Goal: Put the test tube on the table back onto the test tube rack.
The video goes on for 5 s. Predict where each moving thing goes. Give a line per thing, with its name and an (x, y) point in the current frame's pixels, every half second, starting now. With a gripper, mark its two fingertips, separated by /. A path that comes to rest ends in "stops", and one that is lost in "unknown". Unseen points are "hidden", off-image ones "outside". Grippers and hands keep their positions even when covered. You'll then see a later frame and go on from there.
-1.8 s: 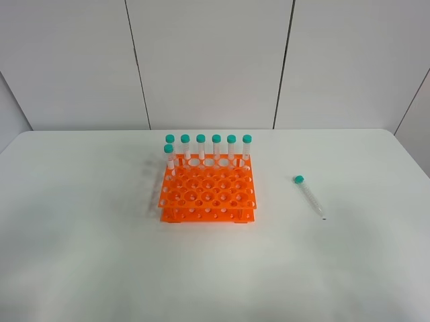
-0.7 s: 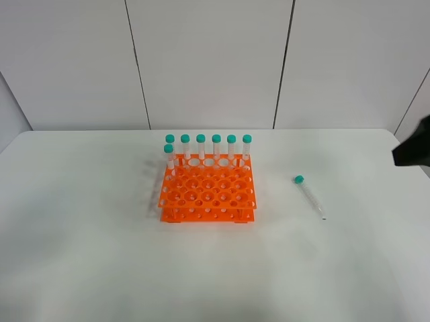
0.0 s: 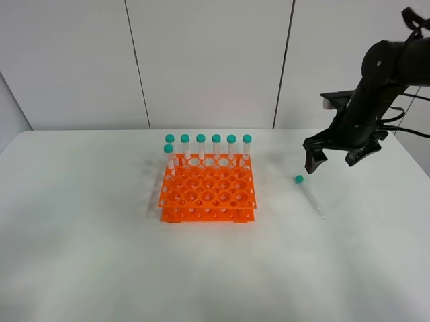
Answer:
clear test tube with green cap: (309, 195) (309, 195) (309, 195) (310, 195) (310, 195) (313, 154) (315, 112) (292, 126) (254, 147) (230, 155) (229, 153)
left gripper: outside outside outside outside outside outside outside outside outside (54, 108)/(17, 124) (135, 107)/(107, 126)
right gripper: (310, 172)/(350, 165) (299, 199)/(335, 191) (298, 205)/(334, 199) (304, 206)/(327, 201) (310, 206)/(319, 203) (313, 169)/(320, 165) (316, 132)/(322, 126) (293, 148)/(299, 141) (254, 166)/(259, 159) (230, 173)/(235, 165) (229, 171)/(234, 164)

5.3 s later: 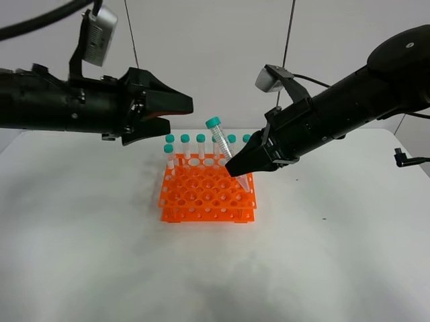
left gripper: (192, 106)/(169, 127) (208, 108)/(186, 130) (224, 109)/(203, 132) (233, 107)/(212, 130) (233, 101)/(212, 122) (236, 106)/(214, 127) (235, 110)/(216, 129) (231, 111)/(217, 126) (228, 112)/(218, 123) stops

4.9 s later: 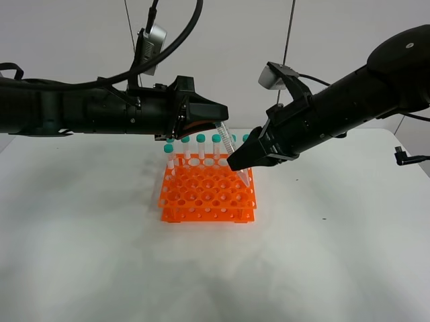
clear test tube with green cap: (232, 149) (232, 149) (232, 149) (232, 149) (232, 149) (232, 149) (232, 150) (232, 150) (232, 150) (228, 129) (184, 105)
left gripper: (227, 113)/(219, 122) (227, 113)/(219, 122) (228, 113)/(219, 122) (228, 113)/(219, 122) (228, 113)/(219, 122) (228, 113)/(219, 122) (228, 113)/(220, 122) (228, 113)/(220, 122) (228, 113)/(220, 122) (222, 90)/(213, 101) (184, 67)/(175, 74)
right gripper: (230, 166)/(236, 158) (218, 171)/(244, 150) (271, 144)/(313, 128) (353, 143)/(409, 134) (387, 211)/(423, 209) (408, 256)/(429, 258) outside outside outside outside outside

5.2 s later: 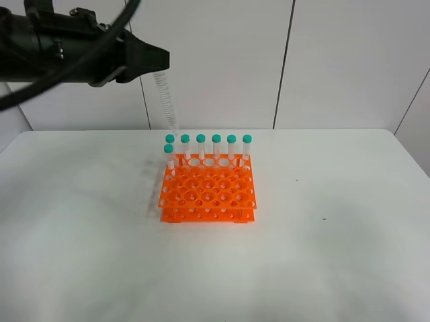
clear test tube with green cap: (165, 97) (146, 128) (179, 141) (200, 151) (189, 155) (188, 154) (186, 161) (186, 160) (186, 166) stops
left gripper: (169, 60)/(159, 65) (158, 101)/(153, 91) (195, 122)/(188, 111) (219, 139)/(210, 126) (207, 143)/(198, 129) (203, 143)/(193, 129) (203, 151)/(193, 137) (202, 151)/(192, 136) (203, 162)/(192, 145) (203, 167)/(193, 149) (204, 167)/(194, 149)

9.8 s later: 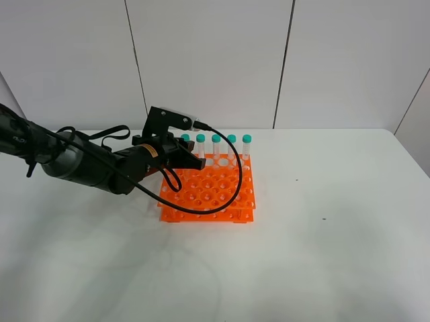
left gripper: (204, 163)/(193, 146) (202, 165)/(191, 148) (201, 166)/(189, 150) (201, 167)/(190, 151) (200, 169)/(190, 152) (194, 159)/(187, 143) (153, 172)/(134, 162) (111, 185)/(81, 181) (72, 198)/(36, 198) (37, 209)/(4, 208) (7, 223)/(0, 224)

